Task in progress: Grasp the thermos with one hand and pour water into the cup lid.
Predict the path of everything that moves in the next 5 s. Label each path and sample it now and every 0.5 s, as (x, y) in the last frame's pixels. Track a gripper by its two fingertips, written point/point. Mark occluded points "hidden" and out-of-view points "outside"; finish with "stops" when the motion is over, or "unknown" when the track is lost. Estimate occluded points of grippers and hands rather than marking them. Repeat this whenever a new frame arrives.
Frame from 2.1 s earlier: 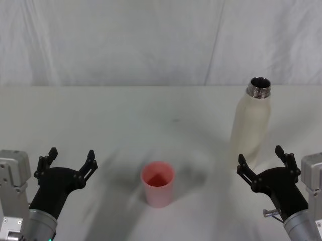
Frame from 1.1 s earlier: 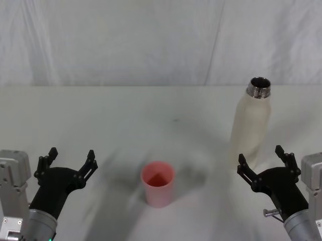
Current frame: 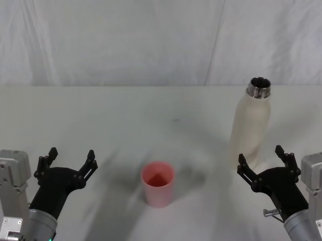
robot's right gripper: (241, 153)/(276, 146) (241, 153)/(276, 146) (241, 153)/(276, 146) (241, 153)/(276, 146) (241, 149)/(274, 142) (237, 150)/(269, 143) (237, 146)/(268, 140) (236, 142)/(265, 137) (234, 139)/(263, 134) (232, 137)/(261, 132) (228, 134)/(257, 128)

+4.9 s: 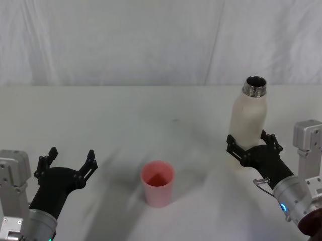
cream thermos bottle: (248, 124) (246, 123) (246, 123) (246, 123) (245, 122) (249, 118) (257, 119) (251, 122) (245, 125) (238, 128) (230, 134)
robot's right gripper: (229, 134)/(257, 129) (225, 133)/(253, 128) (224, 132)/(252, 127) (225, 132)/(252, 127) (224, 132)/(252, 126) (229, 128)/(257, 121) (237, 131)/(266, 121) (236, 134)/(266, 121) (231, 135)/(261, 118) (224, 140)/(252, 119) (221, 143)/(247, 121)

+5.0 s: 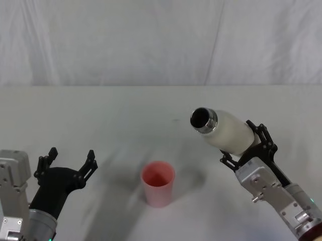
cream thermos bottle: (230, 134) (227, 132) (224, 131) (223, 134) (222, 139) (221, 140) (219, 139) (216, 138) stops
robot's right gripper: (221, 143)/(247, 121) (222, 140)/(248, 118) (220, 138)/(244, 116) (215, 140)/(237, 118) (218, 144)/(237, 120) (220, 144)/(235, 120) (219, 141)/(233, 118) (215, 140)/(229, 117) stops

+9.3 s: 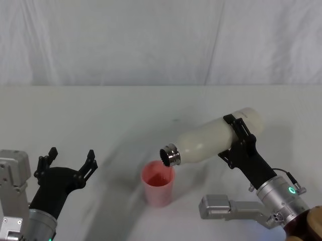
cream thermos bottle: (213, 136) (213, 136) (214, 136) (214, 136) (213, 137) (213, 137) (216, 135) (225, 129) (241, 123) (252, 120) (257, 121)
robot's right gripper: (214, 138)/(225, 116) (214, 139)/(225, 116) (214, 138)/(225, 116) (214, 138)/(225, 115) (214, 138)/(225, 116) (214, 139)/(225, 116) (214, 138)/(229, 115) (218, 137)/(240, 113) (227, 132)/(256, 114) (235, 130)/(265, 118) (236, 134)/(265, 125)

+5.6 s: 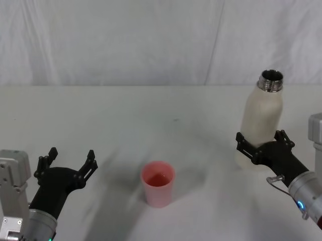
cream thermos bottle: (259, 121) (255, 118) (247, 119) (242, 121) (240, 123) (240, 125) (240, 126) (240, 126) (240, 126) (242, 127) (243, 128)
robot's right gripper: (238, 132)/(266, 126) (234, 128)/(261, 123) (227, 128)/(254, 123) (221, 131)/(247, 124) (220, 134)/(246, 127) (220, 134)/(246, 127) (219, 134)/(247, 127) (219, 134)/(247, 127) (221, 137)/(248, 129) (226, 142)/(253, 134) (231, 147)/(259, 139)

